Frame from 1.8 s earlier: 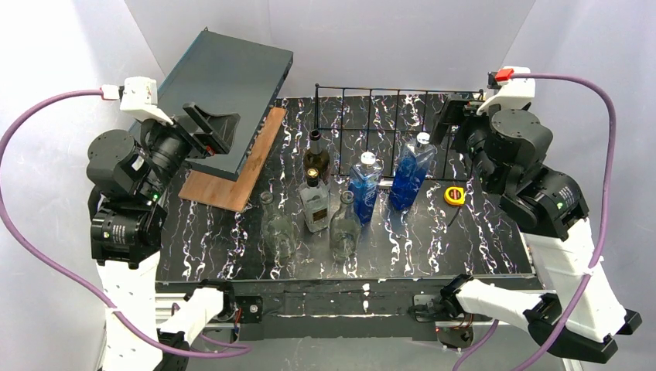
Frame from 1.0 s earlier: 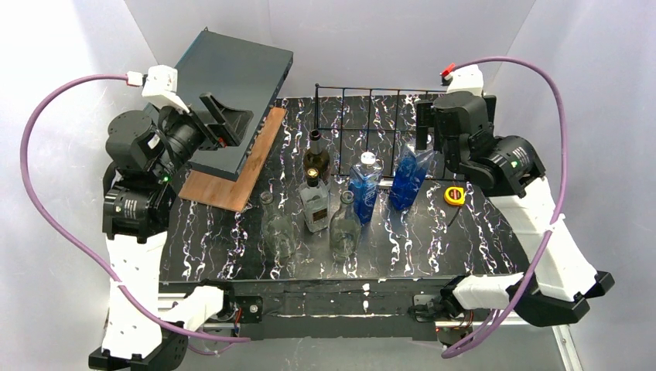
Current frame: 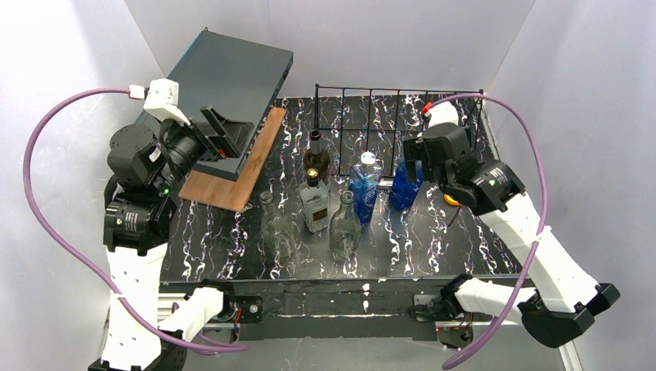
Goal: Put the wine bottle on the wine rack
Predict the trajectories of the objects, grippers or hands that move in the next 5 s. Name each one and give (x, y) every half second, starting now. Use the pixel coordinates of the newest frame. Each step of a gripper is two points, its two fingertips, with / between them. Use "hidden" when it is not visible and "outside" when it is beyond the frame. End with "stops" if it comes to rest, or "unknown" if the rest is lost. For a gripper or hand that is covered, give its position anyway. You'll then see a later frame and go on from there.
round blue gradient bottle: (410, 174) (409, 174) (408, 175) (407, 175) (407, 175) (407, 176) (409, 176) (411, 176) (431, 154) (449, 140) (459, 140)
robot's left gripper: (220, 122)/(252, 124) (222, 125)/(254, 128) (225, 126)/(257, 131) (227, 127)/(258, 132) (222, 127)/(255, 132) (213, 110)/(249, 115) (209, 95)/(247, 103) (219, 108)/(255, 119) (228, 111)/(264, 123) (232, 112)/(268, 125) (232, 113)/(268, 126)
robot's right gripper: (413, 164)/(450, 159) (419, 162)/(451, 160) (407, 164)/(435, 159) (400, 167)/(431, 166) (396, 171)/(428, 170) (396, 171)/(425, 171) (396, 167)/(423, 167) (399, 165)/(422, 166) (410, 145)/(435, 142) (434, 128)/(460, 127) (451, 124)/(476, 125)

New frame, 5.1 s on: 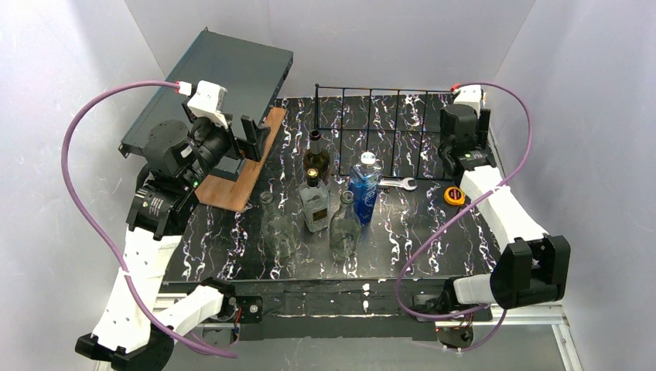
robot's left gripper: (233, 114)/(269, 127) (236, 115)/(271, 128) (238, 116)/(273, 129) (239, 116)/(274, 130) (240, 117)/(275, 130) (243, 117)/(277, 130) (244, 117)/(278, 130) (246, 117)/(279, 131) (247, 117)/(280, 130) (251, 119)/(284, 133) (253, 120)/(285, 133)
robot's right gripper: (457, 129)/(482, 131) (455, 129)/(478, 133) (458, 128)/(481, 132) (457, 125)/(480, 130) (458, 120)/(480, 124) (458, 114)/(479, 118) (455, 116)/(476, 119) (448, 122)/(477, 126) (450, 125)/(480, 132) (429, 143)/(459, 150) (391, 184)/(418, 181)

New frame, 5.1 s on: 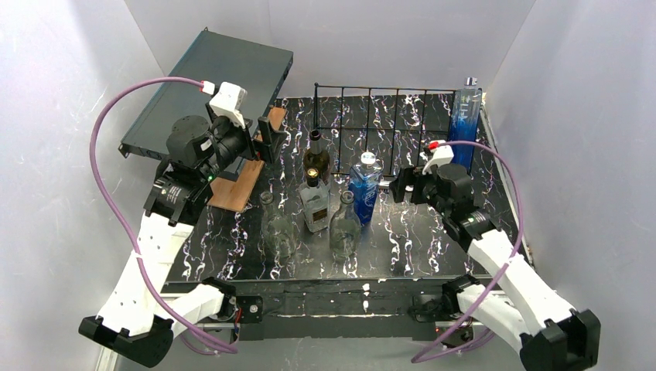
square bottle labelled BLUE: (364, 191) (364, 191) (364, 191) (364, 191) (364, 191) (365, 191) (375, 189) (400, 171) (417, 156) (429, 147) (431, 146)
robot's right gripper: (391, 183)/(418, 180) (383, 196)/(409, 190) (361, 197)/(388, 186) (358, 190)/(387, 180) (351, 188)/(379, 179) (355, 188)/(376, 180) (367, 185)/(390, 178) (393, 157)/(418, 153) (420, 142)/(445, 142) (422, 127)/(446, 129) (427, 128)/(450, 131)

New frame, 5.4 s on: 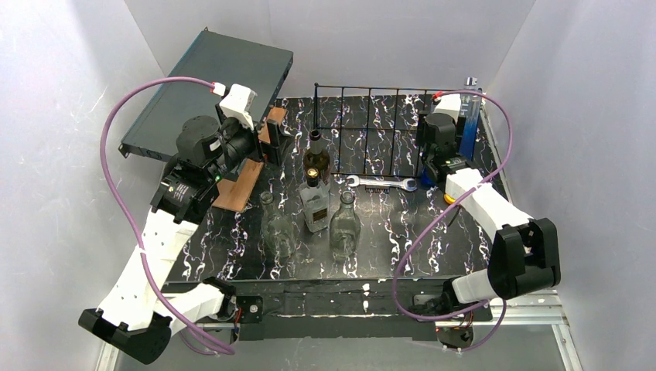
robot's right gripper: (428, 129)/(451, 132) (430, 124)/(452, 129) (430, 117)/(452, 122) (426, 114)/(448, 117) (423, 114)/(445, 115) (424, 113)/(445, 115) (422, 120)/(448, 121) (423, 122)/(450, 124) (412, 137)/(441, 139) (380, 192)/(408, 188) (365, 214)/(386, 199)

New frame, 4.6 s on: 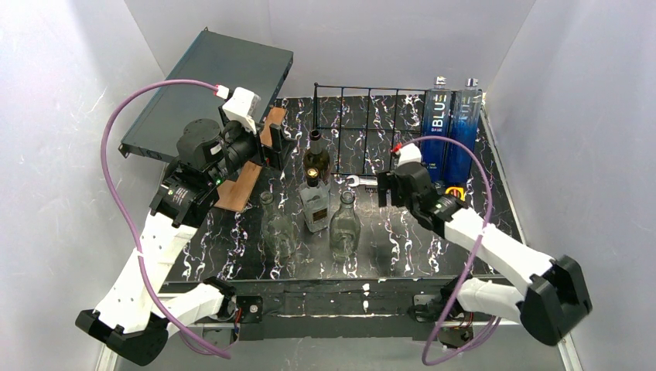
clear glass wine bottle: (344, 229) (344, 229) (344, 229) (344, 229) (345, 229) (354, 223) (362, 211) (375, 192) (384, 174) (395, 157) (403, 150)
robot's right gripper: (380, 191)/(408, 187) (365, 214)/(386, 199) (346, 226)/(366, 205) (334, 221)/(356, 202) (334, 213)/(350, 201) (337, 208)/(350, 199) (346, 201)/(360, 193) (352, 188)/(367, 181) (371, 168)/(386, 164) (379, 144)/(395, 142) (394, 133)/(410, 132)

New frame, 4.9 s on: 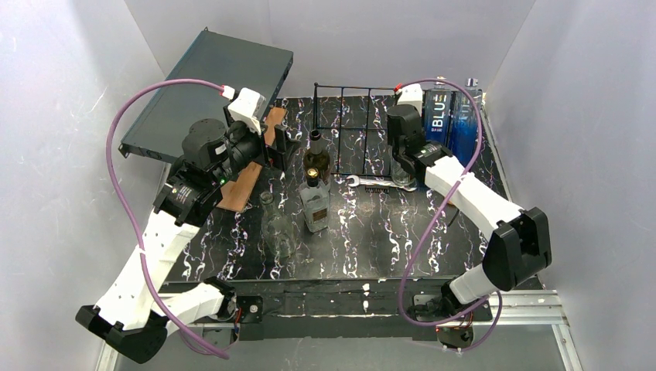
clear glass wine bottle: (403, 151) (404, 147) (404, 145) (403, 142) stops
robot's right gripper: (398, 127)/(413, 128) (400, 122)/(415, 123) (403, 117)/(417, 120) (402, 109)/(415, 111) (403, 104)/(417, 107) (403, 102)/(416, 105) (402, 103)/(415, 105) (397, 110)/(418, 112) (379, 118)/(406, 118) (349, 170)/(376, 161) (327, 215)/(353, 198)

